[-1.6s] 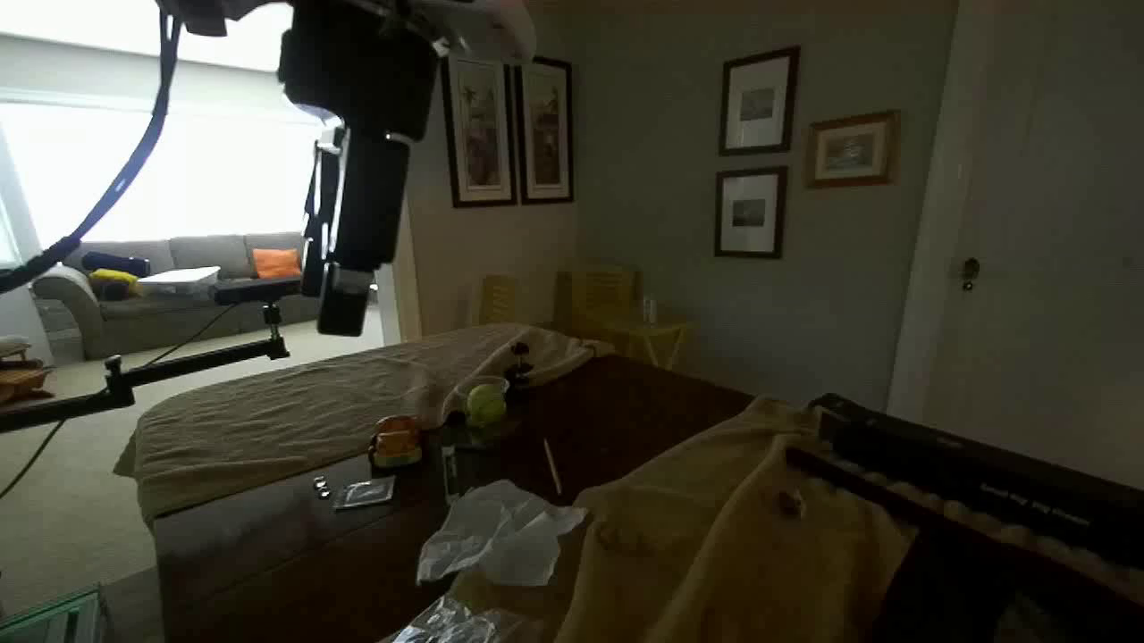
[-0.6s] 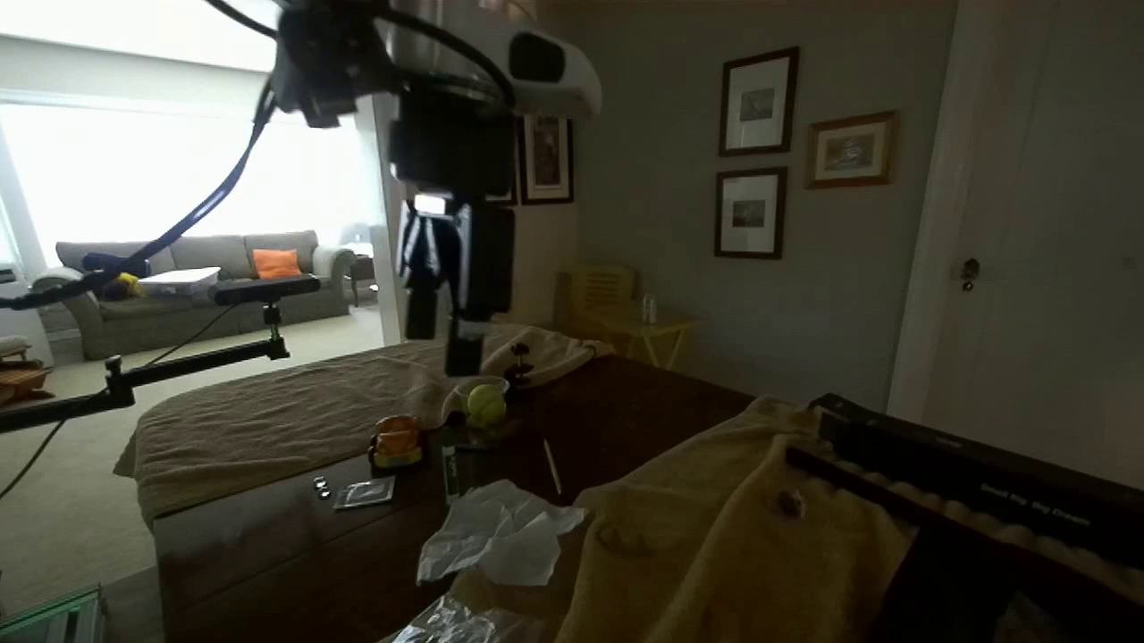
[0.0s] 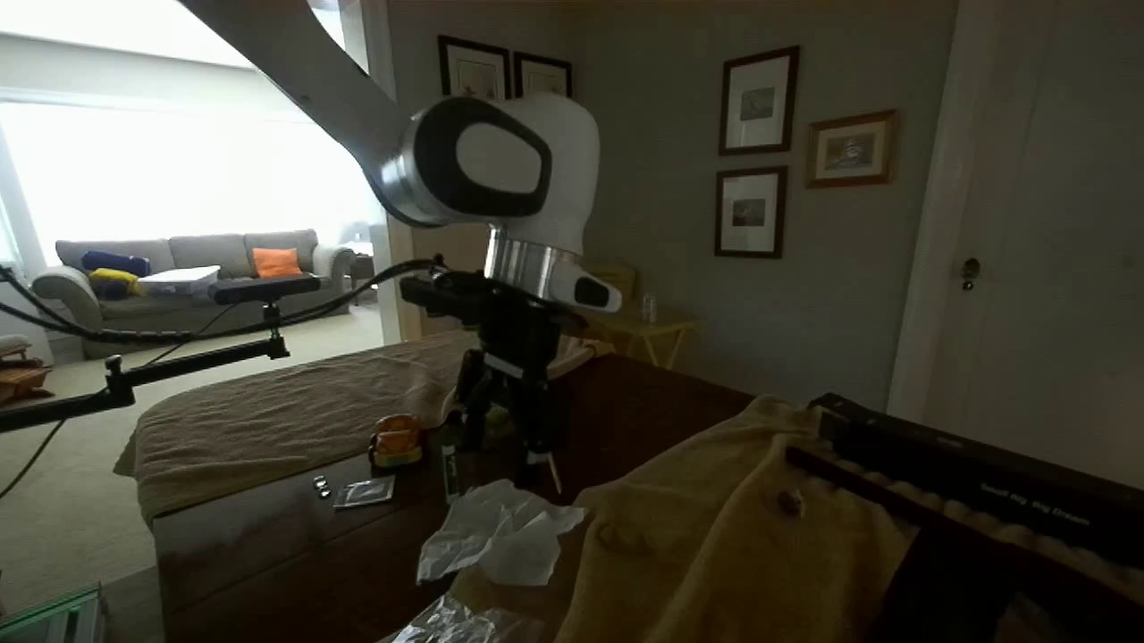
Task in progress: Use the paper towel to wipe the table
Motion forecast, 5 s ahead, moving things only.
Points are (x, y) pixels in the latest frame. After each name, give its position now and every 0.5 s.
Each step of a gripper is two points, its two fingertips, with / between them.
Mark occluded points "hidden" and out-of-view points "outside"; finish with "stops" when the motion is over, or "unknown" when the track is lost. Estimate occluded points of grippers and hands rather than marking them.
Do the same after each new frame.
white paper towel: (499, 534) (499, 534) (499, 534) (497, 533) (496, 532) (494, 531) (496, 518) (519, 464) (555, 406) (583, 416) (607, 424)
gripper: (523, 483)/(474, 450) (529, 503)/(480, 470) (525, 512)/(474, 478) (527, 520)/(474, 487) (539, 519)/(486, 493) (523, 527)/(487, 511) (511, 513)/(503, 510) (517, 443)/(513, 442) (569, 373)/(567, 373) (576, 381)/(575, 381) (607, 405)/(606, 405)

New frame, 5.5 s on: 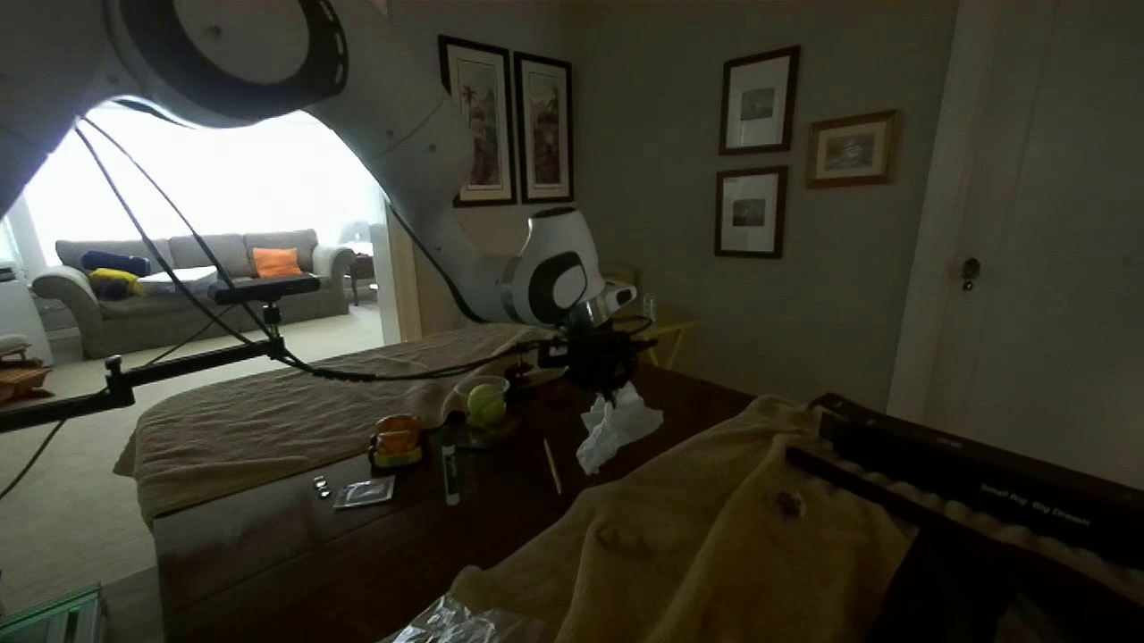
white paper towel: (617, 425) (617, 446) (619, 439) (602, 437) (625, 456) (611, 446) (606, 447) (623, 462) (606, 445) stops
gripper: (611, 406)/(610, 406) (616, 437)/(615, 437) (618, 432)/(617, 432) (599, 431)/(598, 431) (633, 455)/(632, 455) (611, 441)/(610, 441) (595, 439)/(594, 439) (626, 457)/(625, 457) (604, 439)/(603, 439) (595, 433)/(595, 433) (637, 447)/(635, 447)

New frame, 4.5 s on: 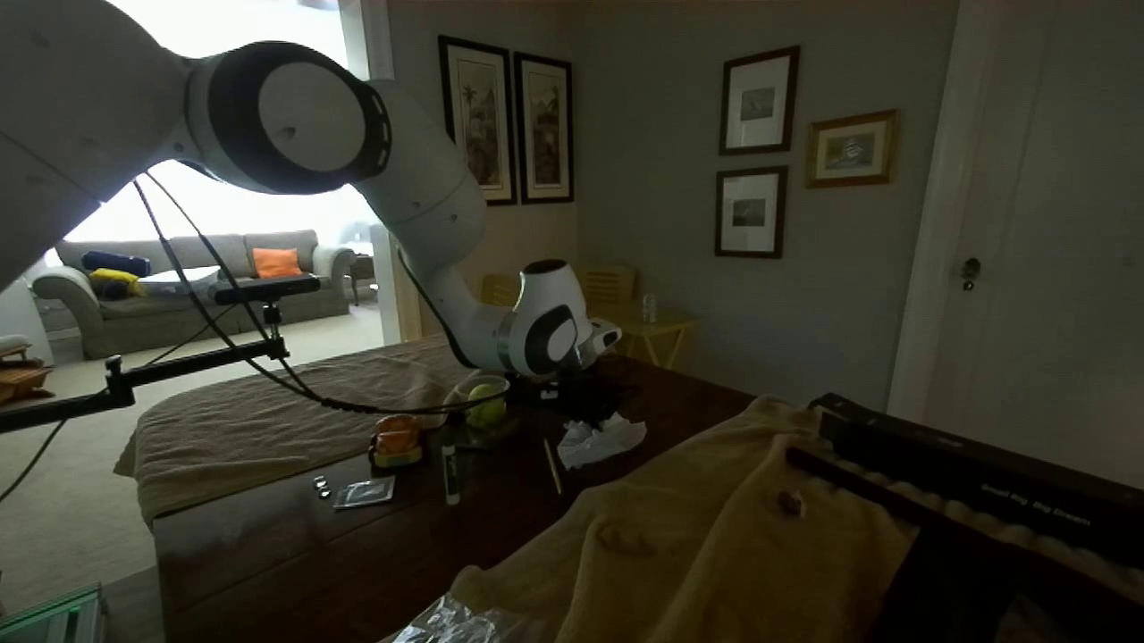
white paper towel: (599, 439) (599, 439) (599, 439) (605, 444) (622, 459) (616, 455) (601, 449) (588, 441) (560, 419) (506, 442) (459, 487)
gripper: (597, 433)/(596, 434) (637, 447)/(636, 447) (609, 434)/(608, 434) (596, 437)/(595, 438) (619, 451)/(619, 451) (611, 446)/(610, 446) (600, 442)/(599, 442) (587, 420)/(586, 420) (562, 396)/(561, 396) (507, 422)/(506, 422) (470, 464)/(469, 463)

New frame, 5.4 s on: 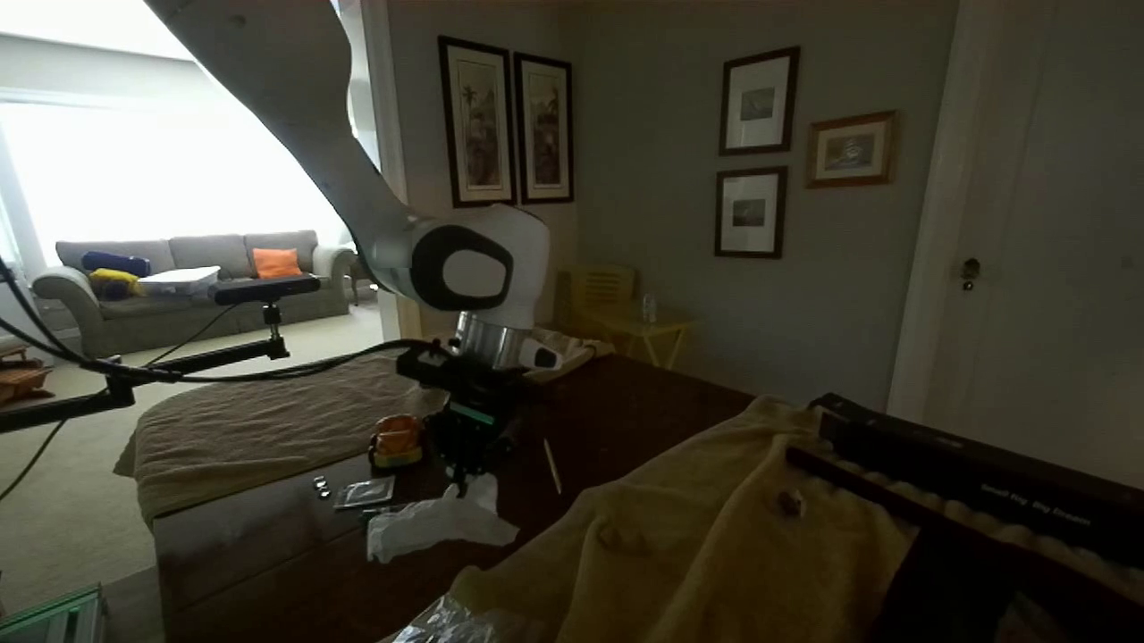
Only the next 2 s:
white paper towel: (443, 522) (450, 551) (468, 545) stops
gripper: (458, 495)/(457, 494) (471, 534)/(470, 534) (495, 532)/(477, 527) (503, 466)/(454, 454) (504, 369)/(454, 358)

